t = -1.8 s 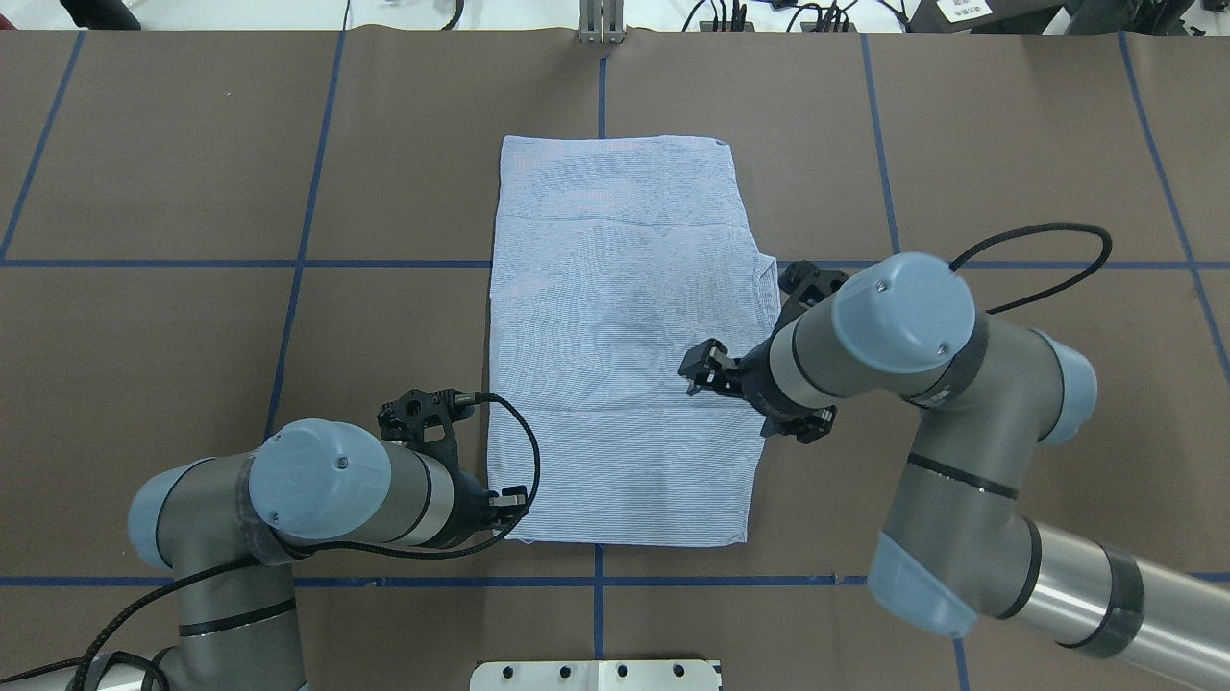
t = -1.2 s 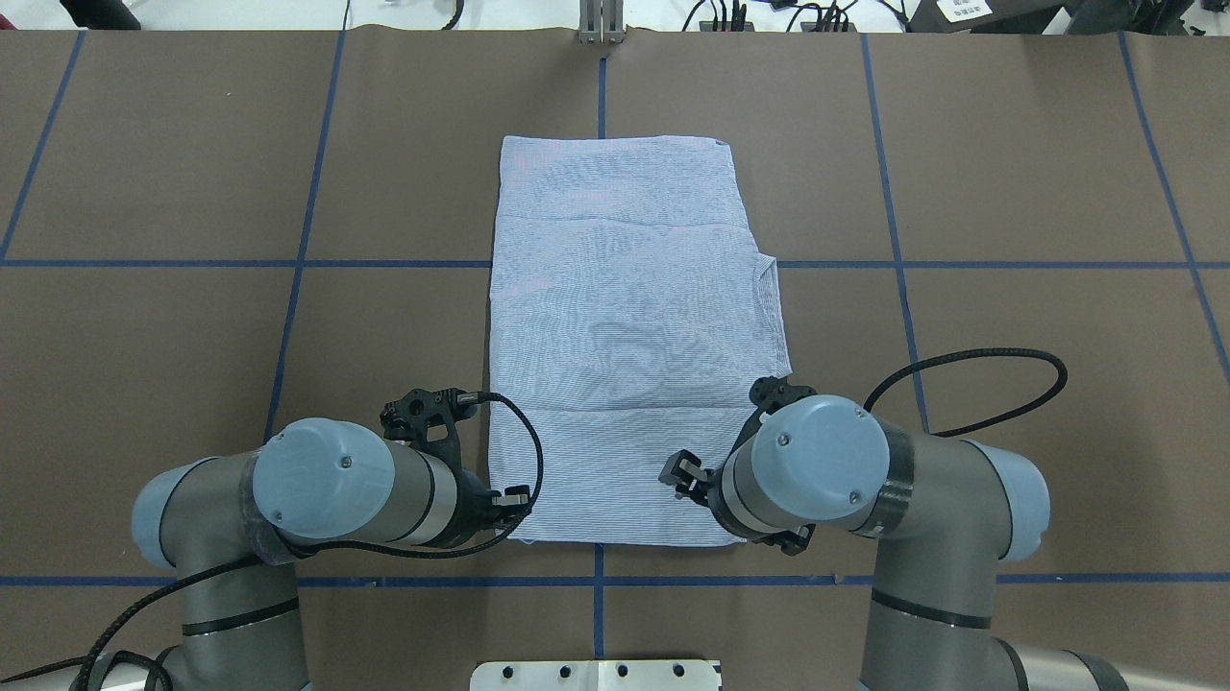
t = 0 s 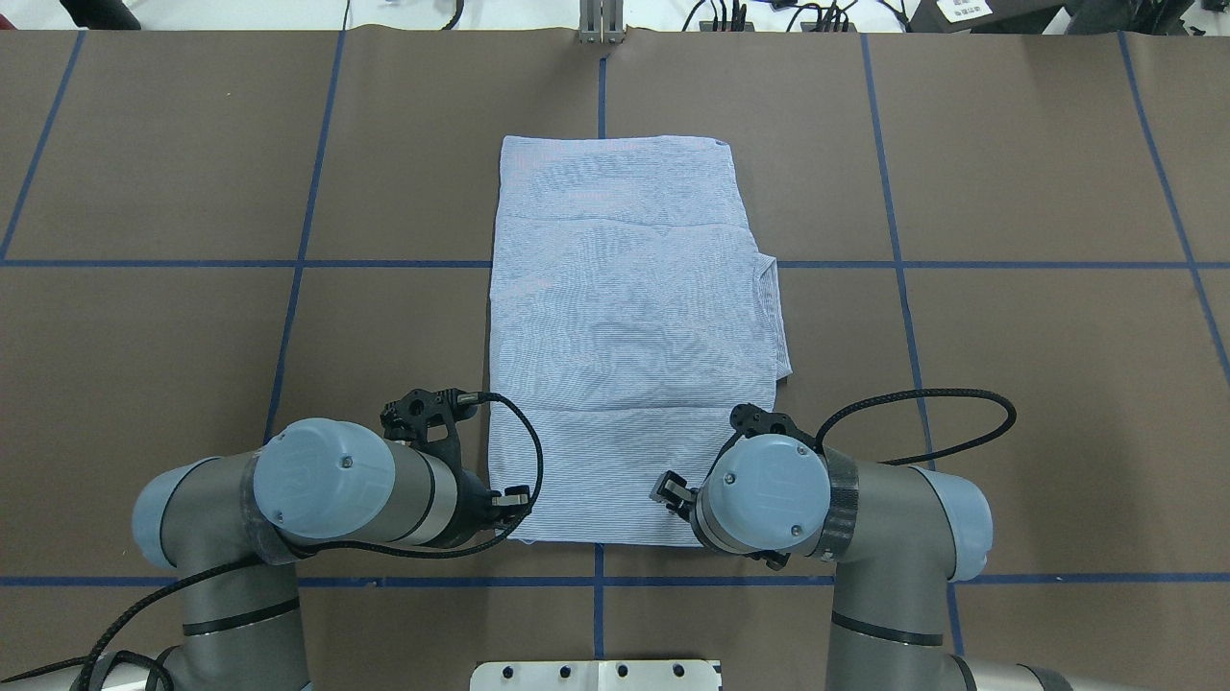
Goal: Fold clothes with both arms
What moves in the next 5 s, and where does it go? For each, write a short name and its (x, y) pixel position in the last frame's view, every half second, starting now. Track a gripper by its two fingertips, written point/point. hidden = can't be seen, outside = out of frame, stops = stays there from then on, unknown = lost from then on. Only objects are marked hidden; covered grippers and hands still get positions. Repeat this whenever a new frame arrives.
light blue striped shirt: (628, 344) (628, 344) (628, 344) (628, 344) (628, 346) (628, 352) (627, 389) (622, 446) (615, 487) (616, 471) (615, 451)
robot's left gripper: (504, 518)/(505, 518) (504, 518)/(505, 518) (504, 518)/(505, 518) (504, 518)/(505, 518) (504, 518)/(505, 517) (510, 515)/(511, 515) (503, 527)/(504, 527) (481, 613)/(482, 613) (441, 674)/(442, 674) (471, 590)/(471, 589) (475, 473)/(476, 473)
robot's right gripper: (678, 507)/(744, 545) (681, 508)/(747, 546) (682, 514)/(748, 552) (690, 521)/(736, 547) (706, 524)/(713, 528) (701, 518)/(703, 519) (710, 556)/(712, 557) (714, 641)/(716, 642) (734, 670)/(736, 671) (704, 549)/(706, 551) (727, 452)/(729, 453)

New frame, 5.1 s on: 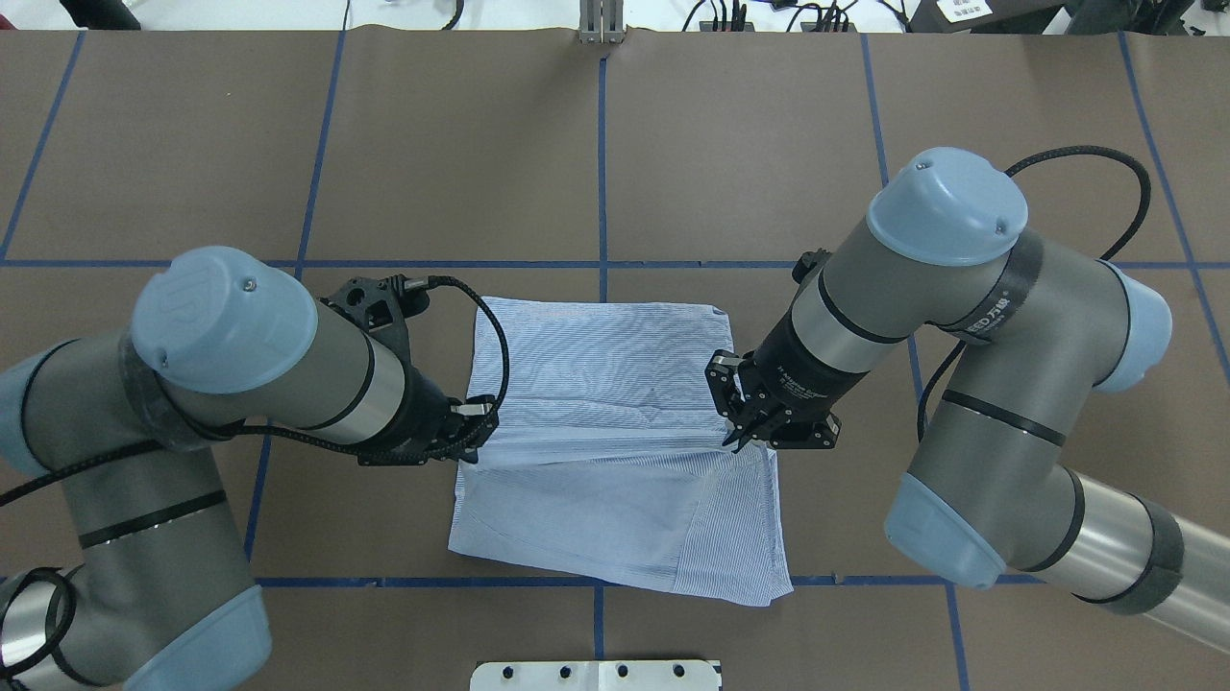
light blue striped shirt: (615, 449) (612, 428) (611, 410) (613, 385) (613, 374) stops
robot's left gripper: (471, 455)/(472, 454) (475, 380)/(475, 380) (492, 355)/(493, 355) (496, 323)/(497, 322) (500, 313)/(501, 313) (454, 282)/(498, 265) (393, 268)/(460, 248) (333, 245)/(401, 236) (312, 236)/(380, 226) (292, 236)/(362, 223) (284, 231)/(354, 217)
robot's right gripper: (729, 443)/(731, 444) (709, 392)/(710, 393) (686, 353)/(687, 354) (685, 313)/(687, 314) (681, 301)/(683, 303) (665, 251)/(710, 279) (626, 256)/(692, 293) (568, 330)/(637, 355) (549, 332)/(617, 344) (556, 282)/(623, 287) (549, 213)/(617, 217)

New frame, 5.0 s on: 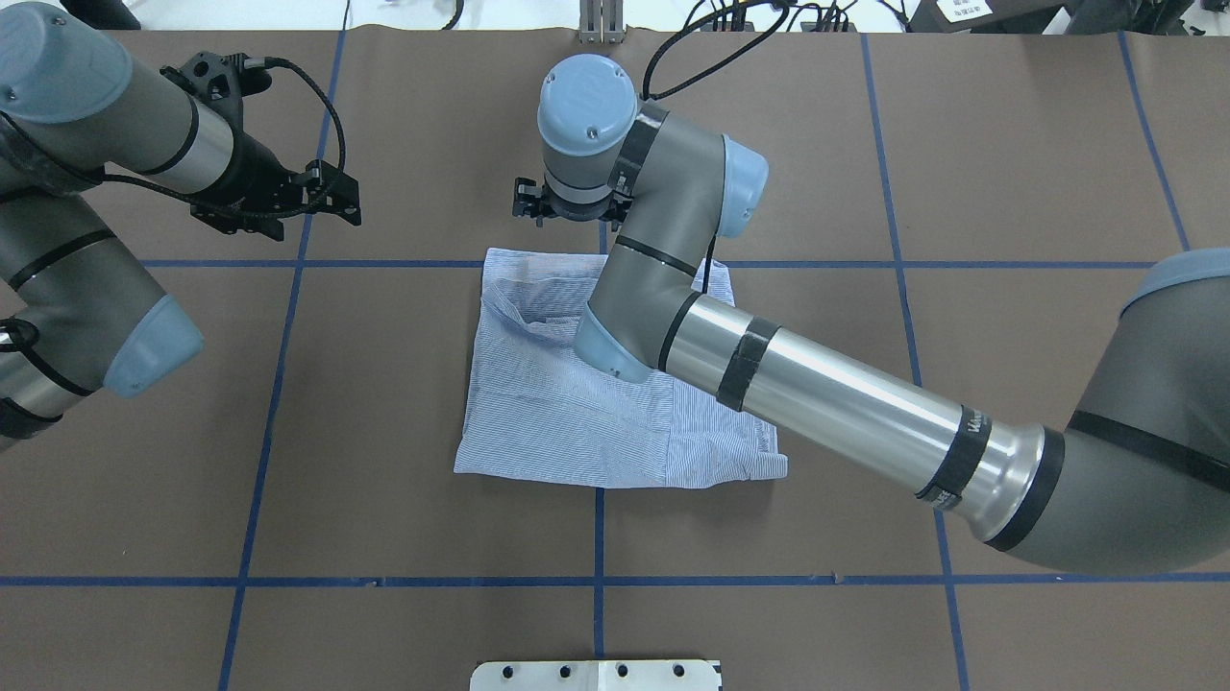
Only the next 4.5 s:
robot's left gripper: (285, 232)/(356, 219) (182, 178)/(255, 178) outside outside outside outside outside outside outside outside
robot's right gripper: (547, 219)/(615, 224) (653, 124)/(726, 125) (950, 77)/(1023, 67) outside outside outside outside outside outside outside

